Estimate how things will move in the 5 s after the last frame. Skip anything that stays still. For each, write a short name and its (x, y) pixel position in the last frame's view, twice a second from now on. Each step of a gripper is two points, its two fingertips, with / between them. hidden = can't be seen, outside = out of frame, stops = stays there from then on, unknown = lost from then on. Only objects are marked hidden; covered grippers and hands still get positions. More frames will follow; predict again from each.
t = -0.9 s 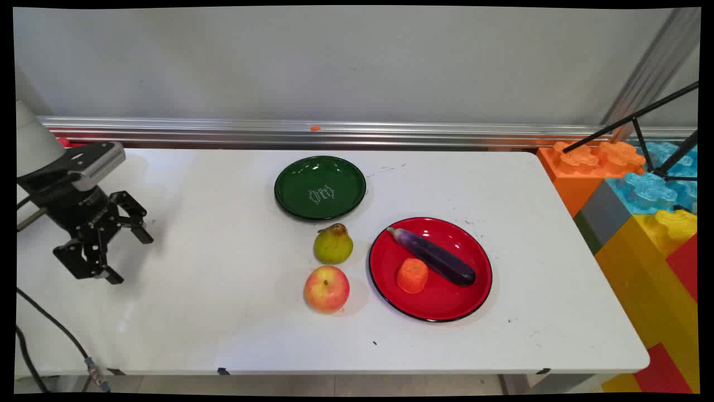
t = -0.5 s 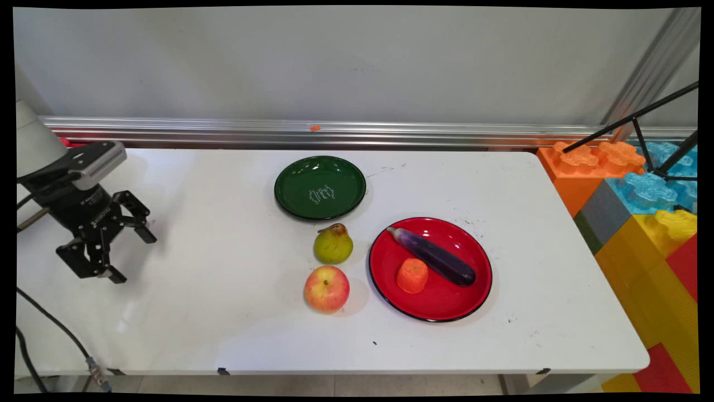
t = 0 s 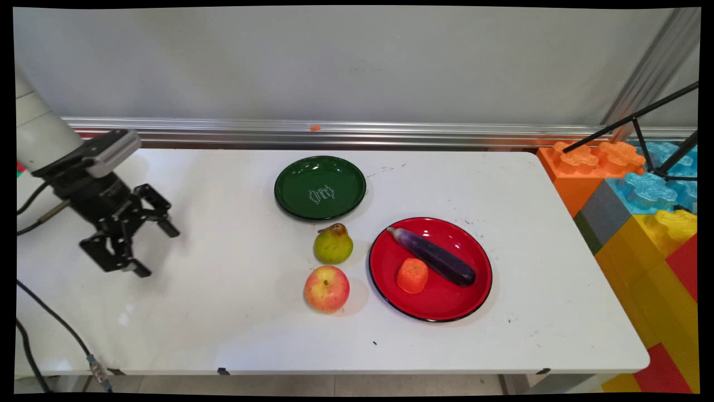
black two-finger gripper: (147, 274)/(176, 234) (226, 251)/(244, 211) (301, 233)/(315, 195) (360, 223)/(373, 185) (388, 227)/(406, 189) (400, 237)/(423, 202) (402, 246)/(428, 213) (404, 252)/(428, 220) (405, 255)/(428, 223) (409, 248)/(420, 234) (411, 247)/(421, 233)

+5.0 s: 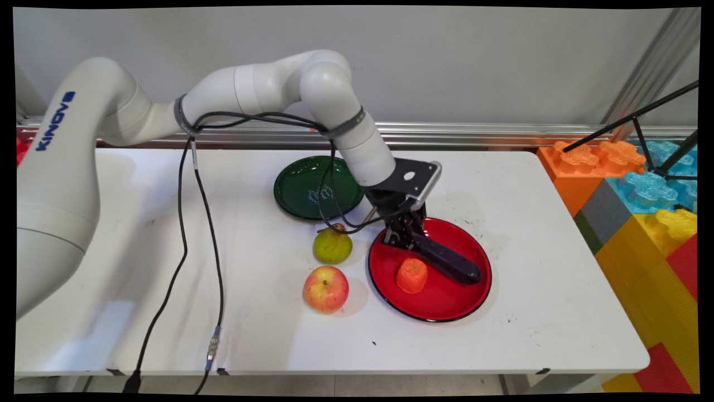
purple eggplant: (438, 255) (446, 236) (437, 213) (394, 207) (351, 200) (307, 196) (277, 228) (262, 250) (256, 271) (258, 284) (266, 288)
black two-finger gripper: (411, 247)/(421, 233) (413, 231)/(421, 219) (407, 213)/(413, 202) (365, 211)/(369, 200) (322, 209)/(325, 198) (278, 208)/(280, 197) (251, 241)/(250, 230) (236, 262)/(234, 251) (232, 284)/(229, 273) (234, 297)/(231, 286) (244, 301)/(239, 288)

